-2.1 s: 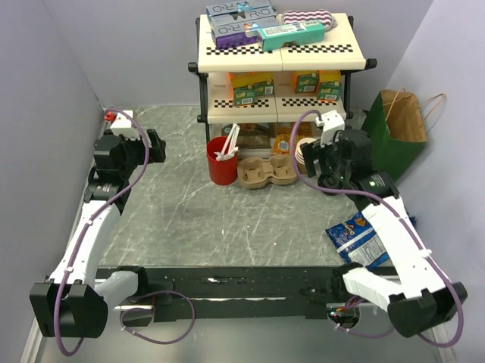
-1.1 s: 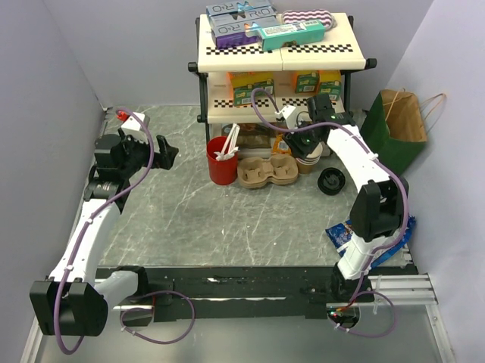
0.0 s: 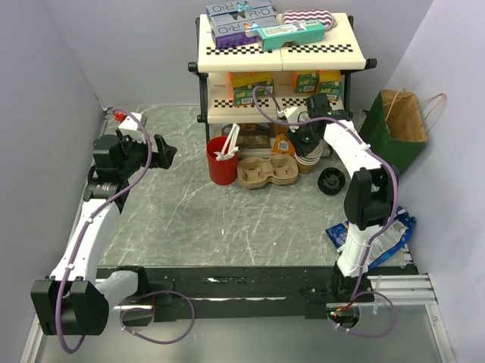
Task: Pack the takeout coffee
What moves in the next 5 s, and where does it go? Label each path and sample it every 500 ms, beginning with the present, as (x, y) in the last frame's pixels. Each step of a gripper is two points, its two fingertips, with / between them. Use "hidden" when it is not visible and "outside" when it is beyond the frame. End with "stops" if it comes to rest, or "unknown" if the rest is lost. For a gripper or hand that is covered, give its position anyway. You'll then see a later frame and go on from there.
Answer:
brown paper cup: (309, 152) (309, 152) (309, 152) (309, 152) (310, 151) (310, 148) (314, 143) (294, 162) (254, 196) (235, 211) (230, 219)
robot's right gripper: (298, 155)/(301, 151) (299, 150)/(301, 148) (298, 152)/(302, 148) (299, 153)/(301, 151) (300, 151)/(300, 151) (302, 151)/(302, 151) (306, 143)/(306, 143) (290, 158)/(290, 158) (252, 213)/(252, 213) (238, 226)/(238, 226) (234, 230)/(233, 228)

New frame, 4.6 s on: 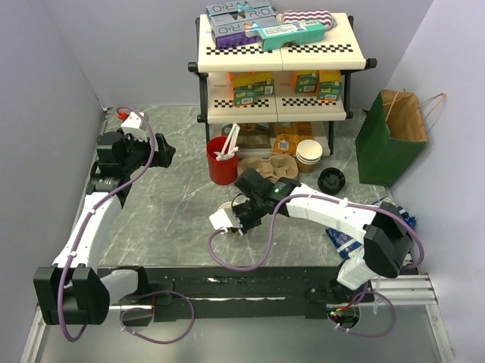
robot's left gripper: (150, 144)/(174, 149) (149, 145)/(174, 150) (150, 146)/(174, 150) (150, 154)/(173, 157) (152, 155)/(175, 157) (150, 149)/(173, 152) stops
robot's right gripper: (235, 228)/(235, 228) (234, 230)/(233, 228) (239, 204)/(237, 196) (299, 177)/(305, 168) (319, 191)/(327, 184) (321, 189)/(328, 182) (323, 185)/(328, 180) (324, 184)/(329, 180) (324, 185)/(329, 180) (326, 186)/(329, 183) (329, 184)/(330, 183)

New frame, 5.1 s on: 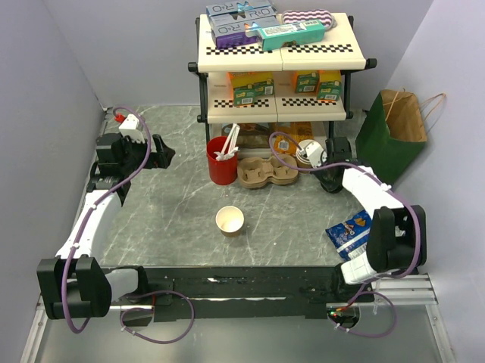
black cup lid: (330, 178) (305, 161) (262, 164) (252, 164) (247, 164) (237, 163) (224, 174) (222, 190) (219, 205) (221, 209) (223, 210)
robot's left gripper: (151, 149)/(174, 151) (187, 152)/(204, 174) (232, 152)/(233, 183) (254, 157)/(250, 180) (253, 165)/(251, 171) (239, 163)/(241, 171) (219, 186)/(222, 190) (213, 208)/(216, 208) (214, 209)/(216, 209) (214, 211)/(217, 210) (216, 212)/(220, 211)
robot's right gripper: (328, 185)/(329, 184) (296, 175)/(296, 174) (260, 175)/(260, 174) (254, 179)/(254, 178) (254, 178)/(253, 177) (265, 179)/(268, 161) (249, 189)/(258, 169) (238, 197)/(248, 183) (234, 203)/(244, 193) (231, 206)/(241, 197) (232, 209)/(241, 201)

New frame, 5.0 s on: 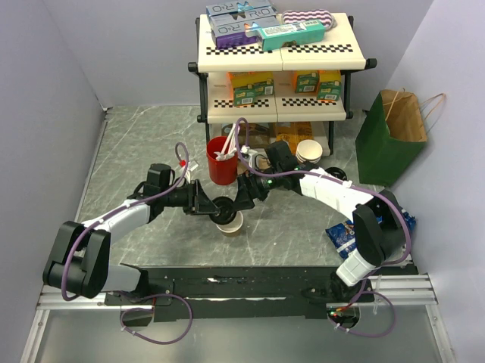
black cup lid: (223, 210) (225, 212) (227, 214) (228, 215) (229, 216) stops
robot's left gripper: (216, 212)/(220, 211) (216, 211)/(221, 210) (218, 211)/(224, 211) (218, 213)/(226, 215) (220, 213)/(227, 216) (221, 211)/(229, 216) (220, 211)/(228, 216) (214, 207)/(222, 211) (218, 207)/(225, 211) (215, 217)/(222, 218) (217, 219)/(222, 217)
robot's right gripper: (232, 209)/(241, 200) (232, 210)/(242, 202) (231, 213)/(241, 205) (232, 213)/(242, 205) (233, 217)/(243, 208) (234, 219)/(244, 212) (235, 222)/(244, 215) (234, 222)/(244, 215) (234, 223)/(245, 216) (233, 223)/(243, 217) (234, 221)/(243, 220)

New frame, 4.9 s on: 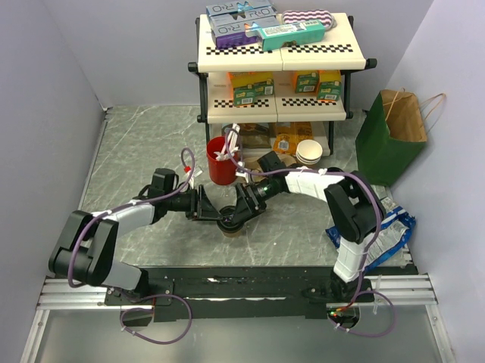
brown paper cup: (231, 222) (232, 220) (233, 218) (233, 216) (234, 216) (234, 216) (235, 216) (236, 214) (236, 212) (233, 211) (224, 216)
black cup lid: (230, 219) (231, 216) (233, 214) (233, 213) (233, 213) (234, 213) (235, 212) (236, 210) (236, 208) (232, 208) (222, 213)
robot's left gripper: (217, 219)/(222, 217) (221, 218)/(225, 214) (222, 214)/(226, 209) (222, 213)/(226, 208) (217, 207)/(224, 205) (218, 216)/(223, 214) (220, 219)/(226, 216) (223, 219)/(227, 215) (222, 213)/(228, 210) (216, 205)/(223, 204) (207, 206)/(213, 203)
robot's right gripper: (233, 222)/(242, 220) (235, 218)/(243, 221) (236, 217)/(244, 221) (236, 217)/(244, 220) (235, 210)/(244, 209) (235, 204)/(243, 206) (236, 208)/(243, 210) (236, 205)/(244, 209) (237, 199)/(247, 201) (241, 207)/(251, 207) (222, 217)/(229, 219)

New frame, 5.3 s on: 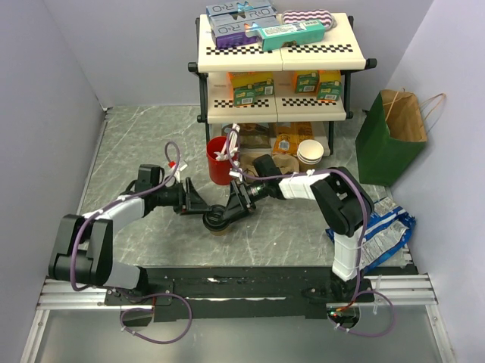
brown paper cup: (217, 220) (217, 220) (218, 219) (217, 217) (217, 217) (217, 217) (217, 217) (213, 218) (189, 221) (160, 222) (156, 222)
black cup lid: (216, 217) (217, 217) (217, 215) (217, 214) (217, 214) (217, 214) (216, 214) (212, 215) (188, 218) (158, 219) (156, 219)
robot's left gripper: (204, 211)/(211, 208) (204, 219)/(209, 215) (206, 219)/(210, 214) (202, 207)/(211, 202) (195, 191)/(207, 193) (188, 165)/(202, 176) (179, 170)/(195, 179) (139, 164)/(160, 164) (134, 162)/(156, 163) (126, 148)/(151, 151) (129, 138)/(154, 146)
robot's right gripper: (222, 218)/(229, 220) (222, 218)/(229, 220) (223, 218)/(230, 222) (223, 209)/(230, 208) (234, 201)/(243, 195) (256, 197)/(265, 184) (256, 224)/(255, 202) (224, 228)/(221, 207) (200, 233)/(196, 214) (168, 233)/(165, 214) (193, 236)/(191, 214)

